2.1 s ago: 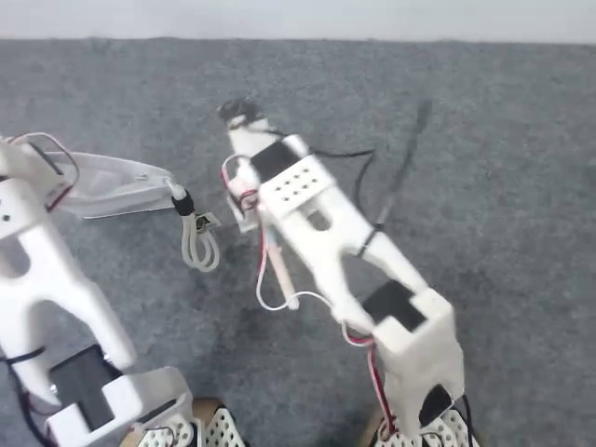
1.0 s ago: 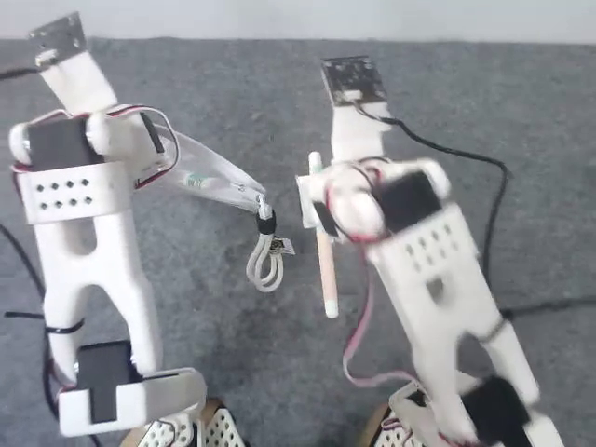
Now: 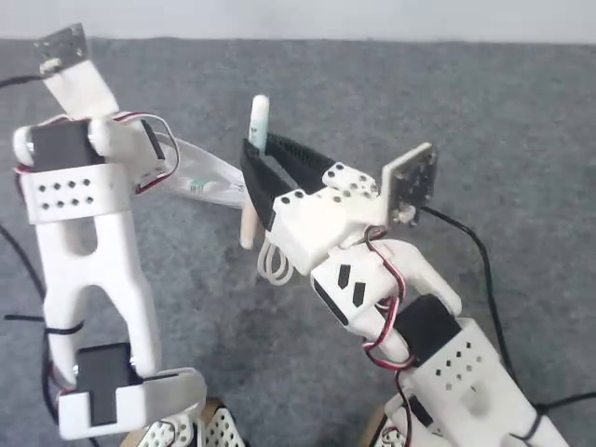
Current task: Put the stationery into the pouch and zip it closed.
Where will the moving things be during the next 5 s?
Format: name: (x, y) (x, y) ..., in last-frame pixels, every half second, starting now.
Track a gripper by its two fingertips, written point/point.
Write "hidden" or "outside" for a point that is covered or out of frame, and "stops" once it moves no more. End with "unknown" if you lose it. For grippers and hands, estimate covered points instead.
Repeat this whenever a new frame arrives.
peach and mint highlighter: (253, 172) (239, 118) (203, 133) (202, 160) (198, 178) (196, 183) stops
right gripper: (244, 139)/(266, 133) (238, 94)/(267, 89) (197, 114)/(220, 105) (193, 148)/(216, 139) (191, 161)/(225, 135) (191, 161)/(225, 129) (205, 173)/(238, 143) (223, 181)/(258, 151) (241, 210)/(274, 181) (248, 223)/(280, 196) (253, 218)/(283, 193)

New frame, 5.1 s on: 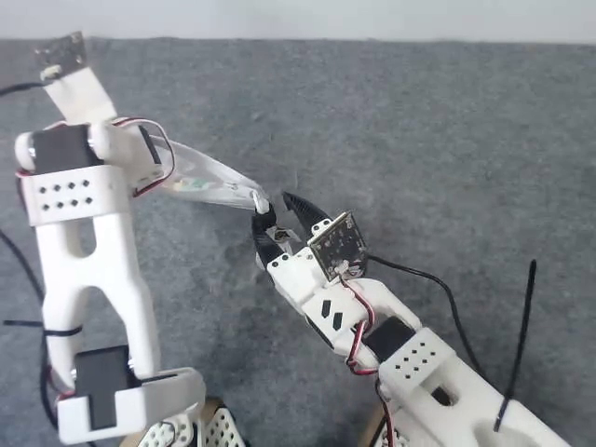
white mesh zipper pouch: (188, 172) (188, 172) (190, 176) (225, 183) (263, 196) (302, 212) (325, 209) (335, 197) (345, 189) (352, 182) (352, 182)
left gripper: (142, 160)/(149, 156) (142, 160)/(149, 156) (143, 161)/(150, 157) (207, 169)/(217, 168) (233, 178)/(256, 182) (233, 187)/(277, 199) (233, 195)/(284, 214) (244, 199)/(299, 230) (263, 202)/(323, 247) (278, 202)/(341, 257) (279, 197)/(334, 243)
right gripper: (253, 217)/(283, 192) (250, 211)/(266, 199) (251, 223)/(269, 210) (247, 278)/(261, 261) (250, 293)/(265, 274) (260, 281)/(278, 262) (281, 259)/(302, 243) (306, 241)/(328, 226) (326, 228)/(350, 214) (343, 217)/(367, 204) (343, 218)/(367, 205)

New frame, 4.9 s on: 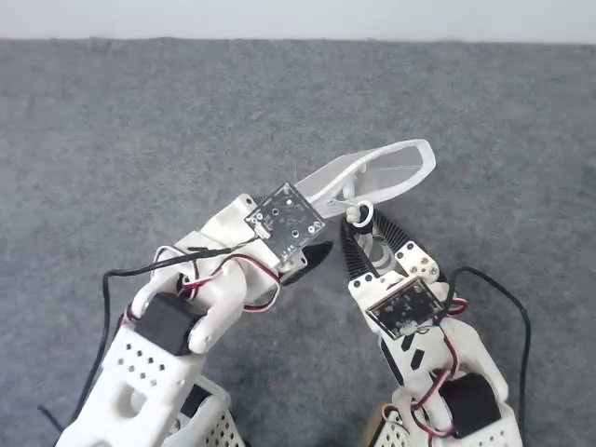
left gripper: (275, 197)/(333, 242) (295, 198)/(334, 246) (301, 176)/(340, 222) (312, 186)/(338, 219) (323, 197)/(336, 217) (329, 202)/(336, 215) (328, 199)/(335, 213) (325, 199)/(333, 213) stops
right gripper: (343, 218)/(367, 205) (343, 218)/(367, 205) (343, 218)/(367, 205) (339, 222)/(363, 210) (336, 227)/(360, 214) (346, 217)/(369, 205) (370, 196)/(389, 185) (394, 181)/(408, 176) (403, 183)/(418, 176) (355, 222)/(386, 199) (329, 229)/(359, 208)

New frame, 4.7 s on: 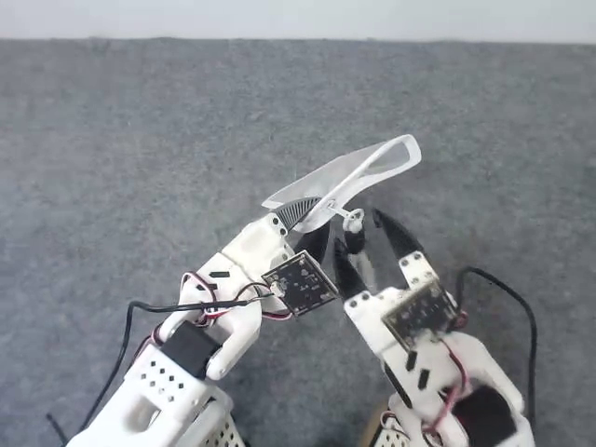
right gripper: (336, 237)/(373, 208) (330, 223)/(355, 206) (350, 203)/(362, 198) (374, 189)/(383, 185) (359, 200)/(374, 191) (343, 211)/(365, 196) (333, 218)/(358, 202) (345, 207)/(369, 195) (371, 188)/(393, 177) (387, 179)/(410, 168) (430, 152)/(452, 145)

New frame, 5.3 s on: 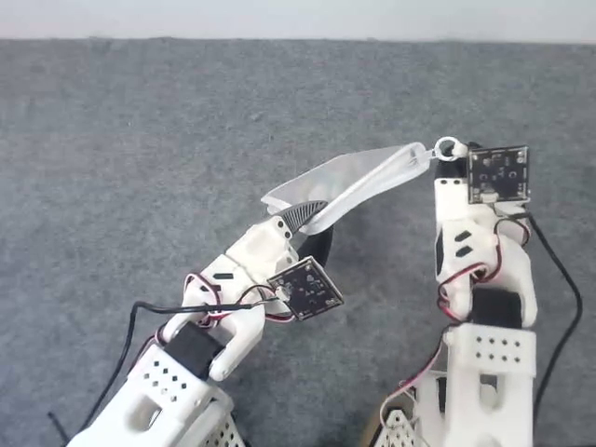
peach and mint highlighter: hidden hidden hidden (342, 183) (335, 186) (328, 188) (328, 185) (337, 215) (340, 223) stops
white mesh zipper pouch: (346, 183) (348, 184) (347, 186) (346, 189) (333, 194) (321, 198) (313, 196) (321, 236) (323, 247) stops
left gripper: (329, 201)/(334, 215) (331, 203)/(336, 217) (329, 201)/(335, 215) (329, 210)/(335, 223) (294, 213)/(318, 231) (258, 216)/(301, 239) (223, 203)/(281, 227) (194, 203)/(259, 221) (173, 209)/(224, 214) (174, 218)/(181, 219) (179, 225)/(187, 224)
right gripper: (447, 147)/(470, 142) (450, 144)/(470, 141) (447, 154)/(468, 151) (448, 184)/(463, 181) (434, 204)/(450, 200) (419, 223)/(437, 219) (422, 244)/(465, 229) (422, 251)/(475, 234) (420, 254)/(473, 236) (421, 254)/(472, 239) (421, 268)/(463, 255)

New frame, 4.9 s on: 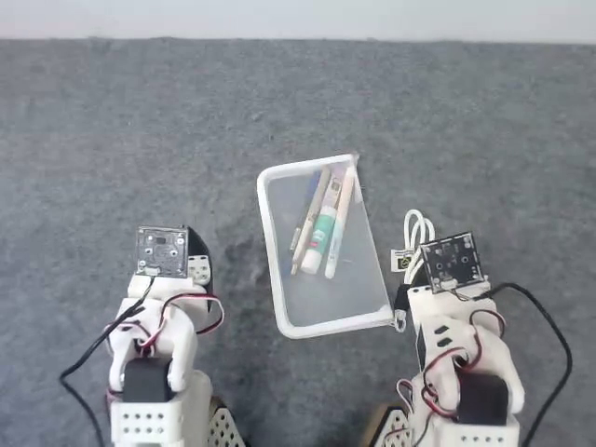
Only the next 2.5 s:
left gripper: (179, 226)/(186, 225) (182, 221)/(188, 221) (193, 237)/(200, 237) (205, 253)/(212, 254) (214, 266)/(222, 268) (214, 270)/(222, 271)
right gripper: (420, 264)/(467, 249) (425, 286)/(451, 278) (423, 292)/(446, 285) (422, 297)/(441, 292) (421, 302)/(438, 298) (421, 302)/(438, 298)

